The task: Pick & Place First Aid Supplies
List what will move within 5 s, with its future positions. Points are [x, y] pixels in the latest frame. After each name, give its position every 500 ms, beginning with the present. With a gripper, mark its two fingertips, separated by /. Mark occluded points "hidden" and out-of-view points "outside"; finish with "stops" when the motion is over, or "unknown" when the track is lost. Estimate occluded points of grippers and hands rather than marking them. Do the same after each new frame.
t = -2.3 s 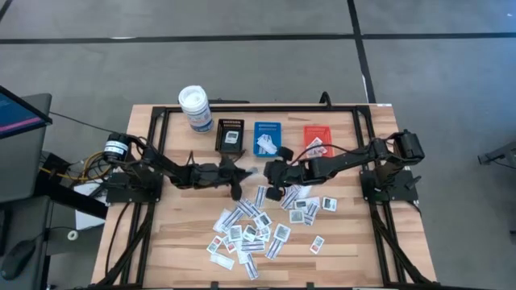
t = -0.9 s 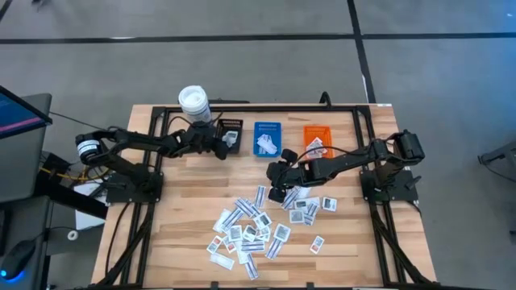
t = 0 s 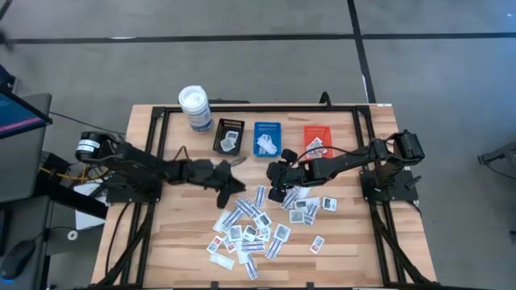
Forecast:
blue-striped wrapped bandage: [244, 207] [244, 207] [244, 207] [244, 207] [245, 206] [246, 203] [247, 199] [252, 193] [259, 174] [263, 156] [266, 142]
blue-striped wrapped bandage: [232, 218] [232, 218] [233, 218] [233, 217] [234, 216] [237, 214] [240, 210] stops
left gripper: [246, 159]/[246, 189] [243, 173]/[243, 194] [241, 187]/[241, 198] [239, 198]/[239, 201] [239, 196]/[239, 198] [241, 193]/[241, 195] [242, 189]/[242, 190] stops
right gripper: [268, 176]/[270, 184] [268, 176]/[270, 184] [268, 176]/[270, 184] [267, 178]/[268, 185] [260, 183]/[259, 190] [253, 187]/[252, 195] [248, 191]/[248, 197] [249, 191]/[249, 193] [256, 176]/[256, 177] [260, 155]/[261, 158] [263, 139]/[264, 143]

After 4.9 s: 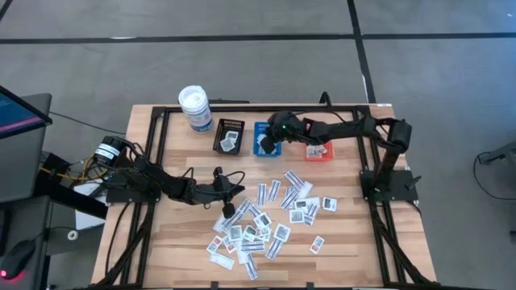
blue-striped wrapped bandage: [243, 208] [243, 208] [243, 208] [243, 208] [243, 209] [244, 207] [249, 201] [253, 189] [258, 172] [263, 155] [268, 145]
left gripper: [244, 187]/[244, 188] [245, 193]/[246, 198] [246, 192]/[247, 200] [245, 193]/[247, 201] [246, 197]/[246, 202] [247, 199]/[247, 201] [250, 195]/[250, 197] [251, 193]/[251, 194] stops
right gripper: [264, 139]/[264, 142] [264, 155]/[264, 162] [265, 188]/[266, 195] [265, 198]/[266, 205] [263, 199]/[264, 204] [261, 197]/[261, 202] [255, 193]/[255, 198] [255, 182]/[255, 186] [259, 166]/[259, 170] [263, 151]/[263, 153] [267, 141]/[267, 143]

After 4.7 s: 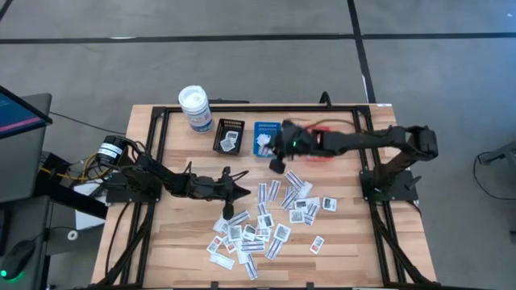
blue-striped wrapped bandage: [239, 218] [239, 218] [239, 218] [239, 218] [239, 218] [239, 218] [240, 216] [243, 208] [248, 198] [252, 189] [256, 180]
left gripper: [251, 191]/[251, 193] [251, 191]/[251, 193] [251, 191]/[251, 193] [251, 191]/[251, 193] [243, 204]/[242, 208] [238, 211]/[237, 217] [239, 212]/[238, 216] [242, 205]/[242, 207] [247, 195]/[247, 196] [251, 185]/[252, 187] [256, 176]/[256, 177]
right gripper: [264, 145]/[264, 147] [269, 139]/[269, 141] [269, 136]/[268, 142] [262, 166]/[261, 172] [268, 176]/[269, 182] [268, 182]/[269, 188] [266, 184]/[267, 189] [265, 187]/[266, 193] [263, 185]/[264, 190] [261, 179]/[263, 183] [260, 172]/[261, 176]

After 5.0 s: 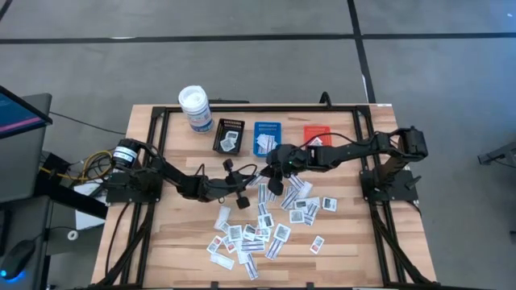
blue-striped wrapped bandage: [256, 180] [257, 176] [265, 157] [265, 143] stops
left gripper: [256, 176]/[256, 177] [256, 175]/[257, 178] [256, 174]/[258, 180] [256, 174]/[258, 180] [256, 174]/[258, 180] [257, 178]/[258, 184] stops
right gripper: [260, 172]/[261, 176] [261, 170]/[262, 172] [264, 154]/[265, 156] [267, 139]/[268, 141] [269, 137]/[270, 141] [269, 149]/[269, 155] [276, 170]/[277, 176] [289, 188]/[290, 193] [286, 176]/[286, 181] [275, 176]/[276, 181] [272, 178]/[273, 183]

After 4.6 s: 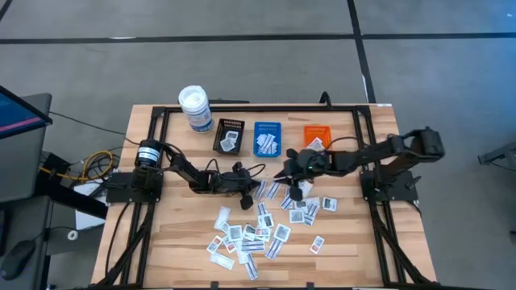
blue-striped wrapped bandage: [260, 190] [261, 191] [263, 191] [264, 192] [263, 192] [262, 192] [263, 192] [266, 193] [268, 195] [270, 169] [270, 145]
right gripper: [273, 177]/[274, 182] [271, 179]/[272, 183] [269, 180]/[271, 184] [267, 181]/[269, 185] [266, 182]/[269, 186] [266, 182]/[268, 186] [266, 183]/[268, 186] [266, 184]/[268, 187] [267, 185]/[268, 187] [270, 164]/[271, 166] [271, 140]/[272, 142]

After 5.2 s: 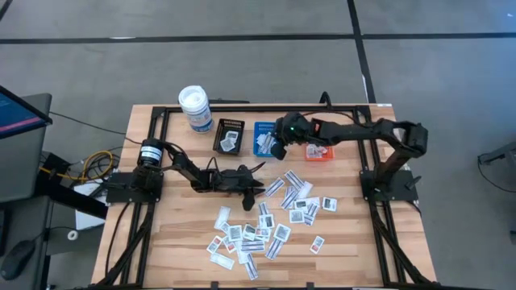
blue-striped wrapped bandage: [289, 199] [289, 199] [289, 199] [289, 199] [289, 199] [285, 200] [281, 201] [281, 201] [280, 201] [282, 199] [277, 197]
right gripper: [271, 134]/[272, 136] [278, 134]/[278, 138] [285, 138]/[283, 145] [288, 162]/[288, 168] [292, 185]/[293, 191] [289, 190]/[290, 196] [285, 192]/[286, 196] [284, 193]/[285, 197] [281, 193]/[283, 197] [284, 192]/[285, 194] [281, 190]/[282, 192]

